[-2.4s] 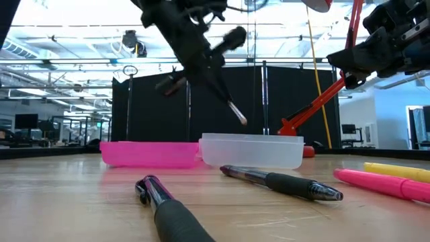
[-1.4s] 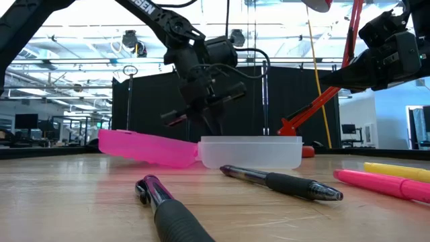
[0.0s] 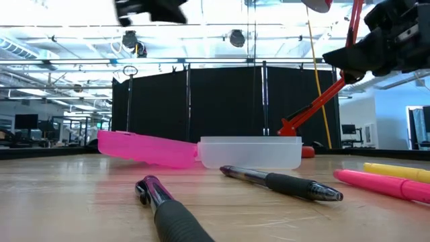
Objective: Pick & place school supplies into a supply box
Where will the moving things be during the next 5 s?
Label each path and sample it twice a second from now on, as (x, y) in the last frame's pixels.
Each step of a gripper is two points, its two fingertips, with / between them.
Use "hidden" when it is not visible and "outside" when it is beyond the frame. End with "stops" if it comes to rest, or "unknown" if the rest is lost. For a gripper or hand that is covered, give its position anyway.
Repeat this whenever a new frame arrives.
robot's left gripper: (190, 22)/(190, 23) (137, 32)/(137, 32) (123, 70)/(123, 70) (104, 20)/(104, 20) (112, 27)/(112, 27) (119, 59)/(119, 59) (119, 47)/(119, 47) stops
robot's right gripper: (322, 56)/(322, 56) (323, 55)/(323, 55) (322, 52)/(322, 52) (322, 49)/(322, 49) (321, 57)/(321, 57) (310, 66)/(310, 66) outside (422, 59)/(428, 61) outside outside outside

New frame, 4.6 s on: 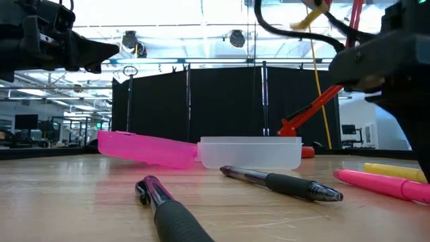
yellow highlighter: (410, 174) (407, 174) (396, 162) (305, 97) hidden hidden hidden hidden hidden hidden hidden
robot's left gripper: (119, 48)/(119, 47) (119, 48)/(119, 48) (119, 48)/(119, 48) (119, 48)/(119, 48) (119, 48)/(119, 48) (120, 47)/(119, 47) (120, 48)/(119, 47) (120, 47)/(119, 47) (120, 47)/(120, 47) (122, 60)/(122, 60) (122, 59)/(122, 59)
robot's right gripper: outside outside outside (307, 58)/(309, 60) (242, 104)/(244, 106) (232, 149)/(234, 150) (225, 129)/(236, 137) (287, 22)/(288, 23) (303, 75)/(303, 75) (313, 75)/(313, 75) (332, 51)/(332, 51)

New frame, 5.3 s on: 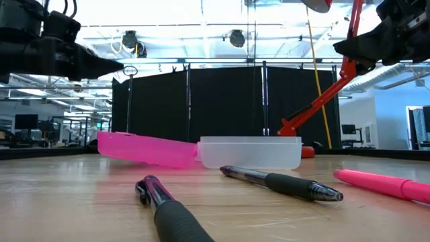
black retractable pen: (171, 214) (171, 214) (171, 214) (171, 214) (171, 214) (171, 214) (179, 214) (188, 206) (103, 143) (189, 51) (237, 75)
robot's left gripper: (124, 65)/(124, 65) (127, 76)/(127, 76) (154, 49)/(153, 48) (185, 33)/(183, 32) (201, 56)/(125, 48) (222, 133)/(139, 145) (219, 183)/(145, 204) (151, 223)/(138, 226) (109, 115)/(99, 114) (196, 53)/(191, 54) (240, 70)/(236, 71)

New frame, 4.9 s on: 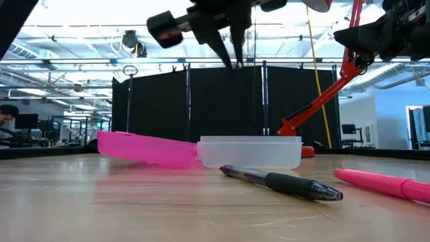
black retractable pen: (237, 69) (236, 102) (227, 130) hidden hidden hidden hidden hidden hidden hidden hidden
robot's left gripper: (236, 68)/(232, 70) (242, 100)/(239, 101) (227, 137)/(224, 138) (229, 144)/(222, 146) (218, 100)/(205, 104) (144, 18)/(144, 18) (120, 34)/(119, 34) (114, 54)/(114, 53) (116, 49)/(116, 49) stops
robot's right gripper: (335, 49)/(335, 49) (335, 47)/(335, 47) (335, 47)/(335, 47) (335, 47)/(335, 47) (335, 48)/(335, 48) (335, 47)/(335, 47) (335, 53)/(335, 53) (329, 58)/(329, 58) (298, 7)/(298, 7) (339, 43)/(340, 43) (396, 108)/outside

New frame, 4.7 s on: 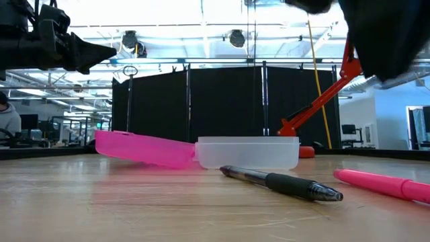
pink highlighter: (394, 186) (394, 186) (390, 186) (387, 185) (372, 174) (310, 121) (248, 69) (249, 112) (250, 138) hidden hidden
robot's right gripper: (381, 75)/(390, 78) (396, 150)/outside outside outside outside (394, 157)/(397, 158) (265, 68)/(267, 70) (246, 115)/(247, 115) (252, 145)/(254, 146) (250, 144)/(259, 149) (249, 43)/(253, 49)

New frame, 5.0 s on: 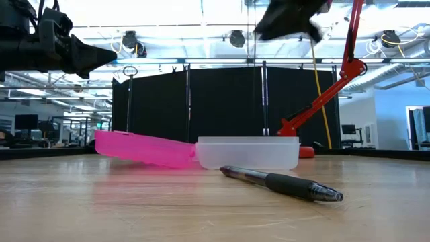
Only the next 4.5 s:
black retractable pen: (281, 184) (281, 184) (281, 184) (281, 184) (281, 184) (281, 184) (281, 184) (281, 184) (281, 184) (265, 184)
robot's left gripper: (117, 55)/(116, 54) (117, 56)/(116, 54) (113, 50)/(111, 49) (116, 69)/(115, 68) (123, 53)/(122, 53) (192, 24)/(188, 23) outside/(229, 9) (305, 125)/(258, 143) (278, 185)/(243, 199) (231, 197)/(223, 199)
robot's right gripper: (249, 43)/(253, 49) outside outside (343, 11)/(343, 11) (342, 41)/(342, 41) (338, 49)/(338, 49) (339, 48)/(339, 48) (344, 49)/(344, 49) (343, 56)/(343, 56) (343, 55)/(343, 55)

